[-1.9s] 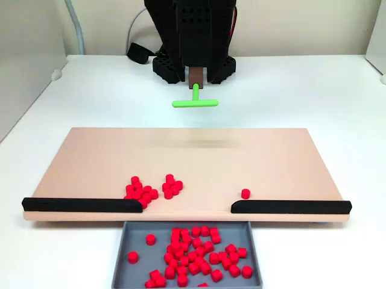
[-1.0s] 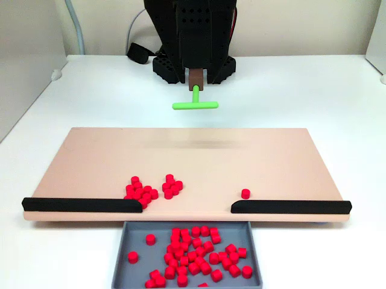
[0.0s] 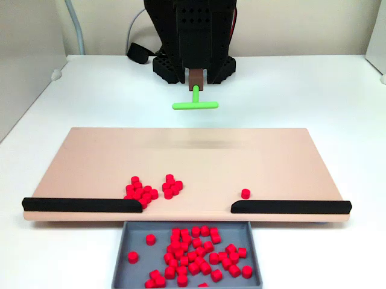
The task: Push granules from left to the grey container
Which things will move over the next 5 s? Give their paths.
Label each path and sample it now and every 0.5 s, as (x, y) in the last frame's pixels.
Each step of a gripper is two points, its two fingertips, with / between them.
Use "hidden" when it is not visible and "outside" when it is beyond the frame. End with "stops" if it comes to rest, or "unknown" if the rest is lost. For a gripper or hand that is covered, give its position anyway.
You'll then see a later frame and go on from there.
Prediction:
green T-shaped pusher with brown handle: (195, 92) (196, 92) (201, 91) (211, 92) (233, 100) (260, 116) (277, 134) (294, 152) (295, 163) (292, 173) (289, 182)
black robot gripper: (183, 82)/(209, 83) (184, 82)/(210, 83) (188, 82)/(214, 82) (210, 80)/(233, 86) (242, 85)/(262, 97) (275, 99)/(293, 116) (296, 117)/(313, 136) (318, 135)/(333, 157) (320, 147)/(334, 169) (318, 158)/(330, 180) (316, 168)/(326, 191)

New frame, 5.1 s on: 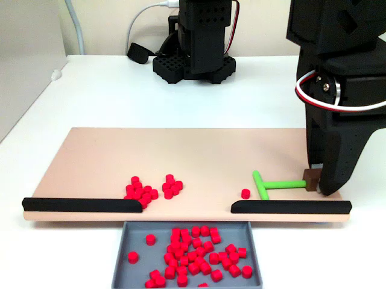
green T-shaped pusher with brown handle: (288, 184) (275, 185) (263, 187) (253, 189) (243, 192) (235, 194) (230, 196) (226, 199) (219, 191) (207, 135) (195, 79)
red cylindrical granule: (245, 194) (239, 194) (229, 195) (219, 196) (210, 198) (201, 200) (196, 202) (190, 205) (185, 211) (187, 223) (190, 234)
black robot gripper: (316, 170)/(325, 193) (304, 172)/(313, 196) (293, 174)/(301, 198) (282, 174)/(291, 199) (272, 175)/(282, 199) (262, 176)/(275, 199) (256, 177)/(271, 199) (249, 177)/(266, 199) (236, 168)/(257, 187) (214, 118)/(237, 130) (193, 68)/(218, 73)

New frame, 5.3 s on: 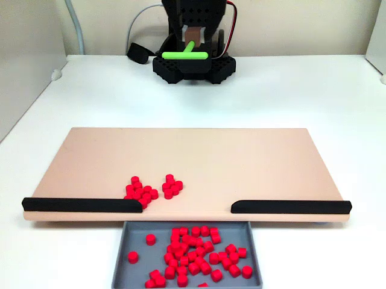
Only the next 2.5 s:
green T-shaped pusher with brown handle: (188, 45) (197, 59) (200, 70) (198, 76) (194, 79) (192, 81)
black robot gripper: (180, 39)/(206, 39) (185, 53)/(211, 54) (186, 64)/(212, 65) (185, 69)/(211, 69) (183, 71)/(209, 72) (182, 72)/(207, 73)

